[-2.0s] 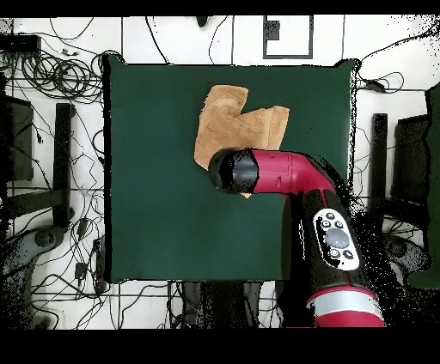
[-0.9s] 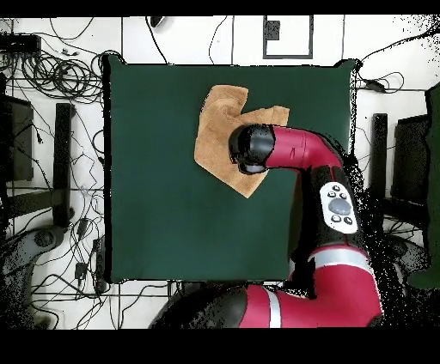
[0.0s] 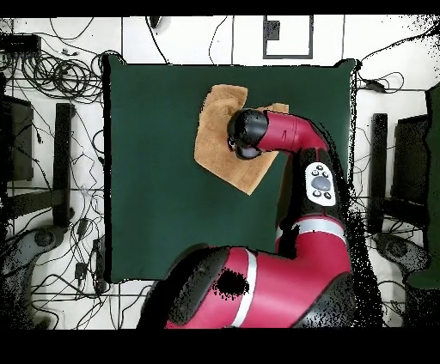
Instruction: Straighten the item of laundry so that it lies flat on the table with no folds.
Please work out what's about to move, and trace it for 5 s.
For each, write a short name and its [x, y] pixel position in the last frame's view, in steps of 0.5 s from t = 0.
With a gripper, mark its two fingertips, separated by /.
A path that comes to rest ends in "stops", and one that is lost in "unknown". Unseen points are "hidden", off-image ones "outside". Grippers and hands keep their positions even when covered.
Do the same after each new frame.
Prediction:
gripper: [240, 145]/[253, 143] [240, 145]/[253, 143] [240, 145]/[253, 143] [240, 145]/[253, 143] [240, 145]/[253, 144] [240, 145]/[253, 144] [240, 148]/[252, 147] [238, 157]/[251, 155] [240, 162]/[253, 161] [243, 162]/[256, 161] [244, 158]/[256, 157]

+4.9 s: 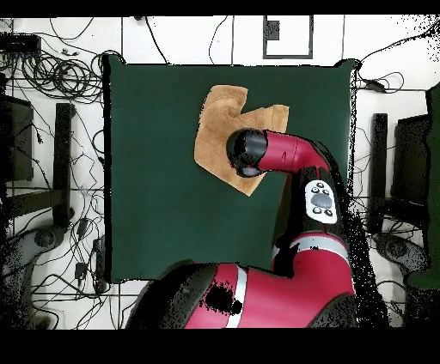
gripper: [244, 158]/[256, 157] [244, 155]/[257, 154] [244, 155]/[257, 154] [244, 155]/[257, 154] [248, 155]/[250, 154] [249, 154]/[249, 154] [249, 154]/[249, 154] [249, 155]/[249, 155] [251, 160]/[251, 160] [254, 168]/[254, 168] [255, 167]/[255, 167]

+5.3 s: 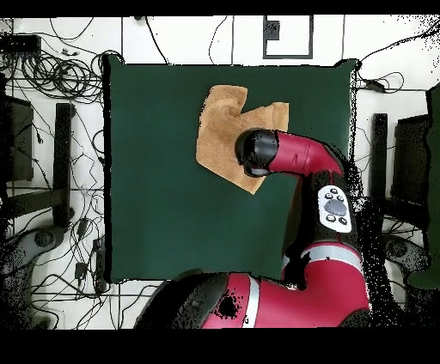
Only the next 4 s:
gripper: [259, 153]/[259, 153] [262, 138]/[262, 138] [261, 139]/[261, 139] [260, 139]/[260, 139] [257, 139]/[257, 139] [259, 130]/[259, 130] stops

